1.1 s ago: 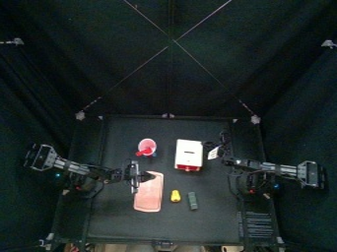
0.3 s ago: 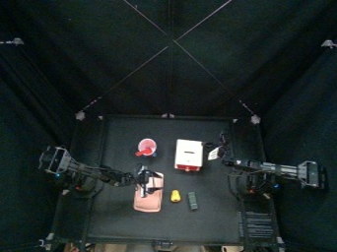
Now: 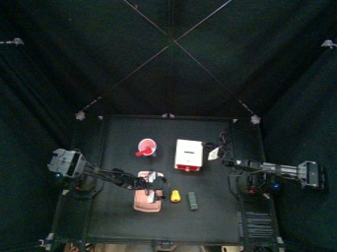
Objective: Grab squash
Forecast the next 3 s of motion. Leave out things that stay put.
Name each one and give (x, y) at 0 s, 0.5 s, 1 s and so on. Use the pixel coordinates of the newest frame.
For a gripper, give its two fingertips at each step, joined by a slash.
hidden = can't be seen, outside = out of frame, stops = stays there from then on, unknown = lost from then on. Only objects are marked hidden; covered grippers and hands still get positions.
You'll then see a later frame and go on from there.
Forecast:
robot's left gripper: (170, 185)/(169, 198) (176, 191)/(175, 204) (178, 189)/(178, 201) stops

